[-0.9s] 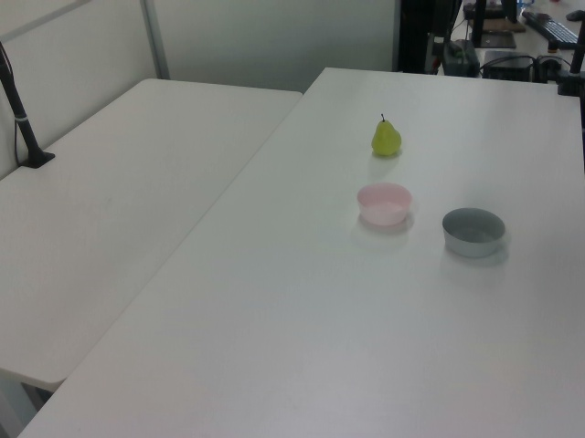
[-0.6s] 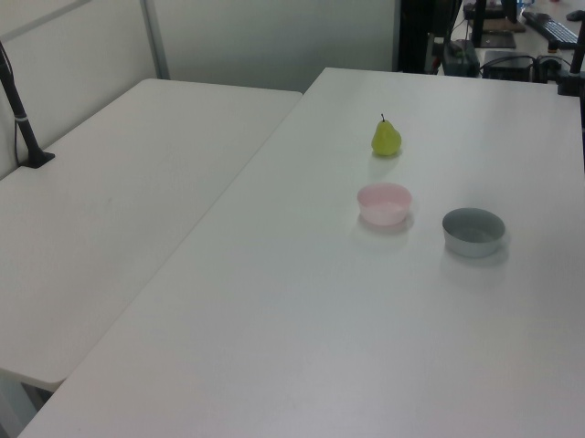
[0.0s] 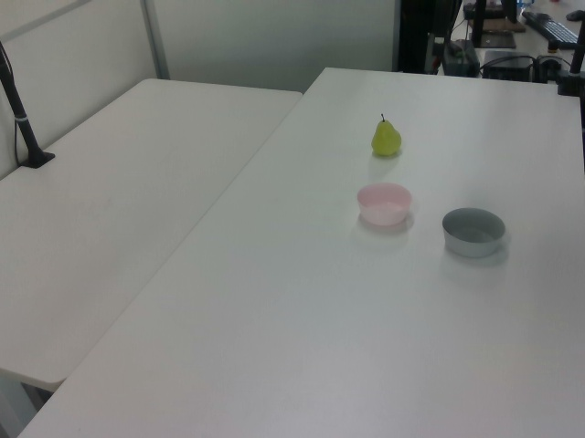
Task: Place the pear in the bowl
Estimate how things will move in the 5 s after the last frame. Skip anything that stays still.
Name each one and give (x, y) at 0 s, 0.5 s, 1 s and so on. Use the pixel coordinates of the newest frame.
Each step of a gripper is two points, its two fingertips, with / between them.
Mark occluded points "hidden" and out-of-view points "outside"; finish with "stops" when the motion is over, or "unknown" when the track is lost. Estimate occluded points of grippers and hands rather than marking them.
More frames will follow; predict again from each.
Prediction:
green pear: (386, 140) (386, 140) (386, 140) (386, 140) (386, 140) (386, 140) (385, 137) (390, 108) (410, 77) (424, 65) (410, 107)
gripper: (445, 42)/(438, 55) (445, 35)/(450, 48) (427, 41)/(429, 59) (403, 77)/(402, 97) (390, 110)/(389, 131) (391, 130)/(391, 149) (391, 130)/(390, 148) (395, 103)/(394, 119) (421, 71)/(419, 84) (433, 58)/(432, 71) (417, 105)/(416, 120)

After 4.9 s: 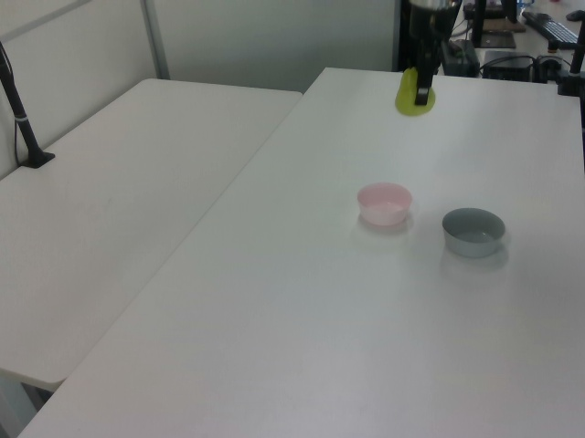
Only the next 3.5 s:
green pear: (414, 94) (396, 146) (378, 181) (378, 193) (381, 196) stops
gripper: (422, 91)/(420, 105) (402, 140)/(401, 156) (384, 176)/(382, 193) (385, 186)/(383, 205) (386, 182)/(385, 206) (391, 151)/(386, 173) (430, 81)/(422, 100) (460, 48)/(449, 65)

